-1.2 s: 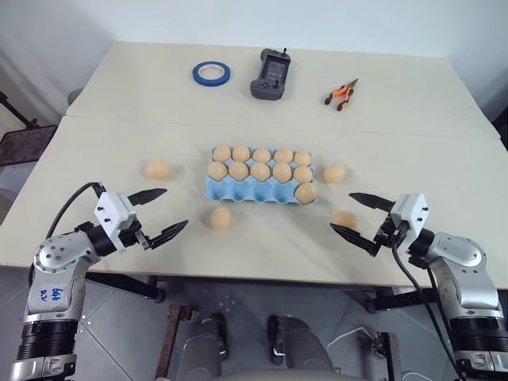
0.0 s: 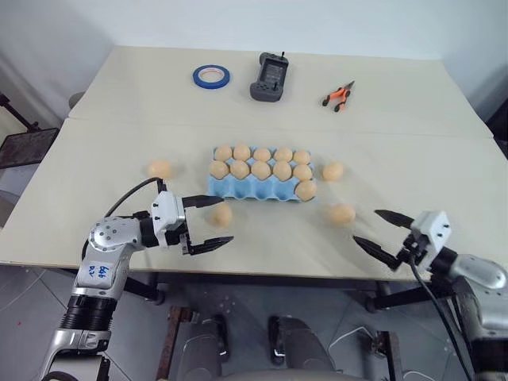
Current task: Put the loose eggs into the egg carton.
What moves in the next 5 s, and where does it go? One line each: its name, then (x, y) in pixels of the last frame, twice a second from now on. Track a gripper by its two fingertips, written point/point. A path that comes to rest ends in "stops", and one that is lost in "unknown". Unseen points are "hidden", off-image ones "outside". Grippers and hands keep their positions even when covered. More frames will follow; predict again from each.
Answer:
brown egg: (342, 214) (346, 213) (311, 188) (287, 189) (282, 191) stops
brown egg: (333, 171) (336, 173) (333, 172) hidden hidden hidden (329, 171) (324, 156) (301, 157) (260, 182) (257, 189)
brown egg: (160, 170) (161, 170) (158, 170) (158, 170) (157, 171) (155, 171) stops
left gripper: (225, 199)/(234, 237) (223, 205)/(234, 241) (201, 197)/(217, 229) (188, 195)/(208, 226) (192, 194)/(211, 224) (198, 192)/(218, 223) (205, 190)/(224, 221) (193, 191)/(214, 221) (182, 193)/(205, 221) (173, 199)/(197, 225) (161, 206)/(186, 230)
right gripper: (374, 211)/(352, 236) (350, 204)/(333, 219) (312, 178)/(294, 194) (298, 164)/(280, 191) (311, 160)/(292, 185) (331, 157)/(309, 178) (350, 154)/(325, 170) (334, 143)/(312, 159) (305, 147)/(287, 165) (273, 166)/(259, 193) (318, 178)/(303, 212)

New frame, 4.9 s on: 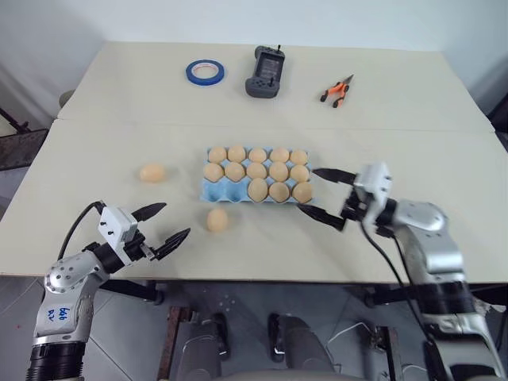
brown egg: (217, 220) (215, 220) (218, 219) (215, 217) (218, 204) (231, 183) (238, 188) stops
brown egg: (152, 173) (150, 174) (153, 172) (154, 172) (157, 172) (158, 171) (157, 170) (162, 170) (162, 170) (158, 171) (184, 154)
left gripper: (167, 203)/(190, 228) (141, 215)/(167, 239) (182, 209)/(206, 232) (211, 207)/(231, 224) (214, 195)/(230, 206) (223, 172)/(240, 187) (192, 172)/(213, 192) (116, 190)/(151, 202) (133, 166)/(164, 178) (156, 162)/(177, 169) (180, 144)/(200, 155)
right gripper: (312, 171)/(296, 205) (344, 206)/(333, 241) (339, 212)/(330, 250) (327, 211)/(317, 250) (316, 206)/(305, 244) (321, 204)/(306, 238) (320, 205)/(304, 240) (310, 204)/(298, 242) (317, 204)/(306, 241) (325, 206)/(312, 242) (325, 205)/(311, 240)

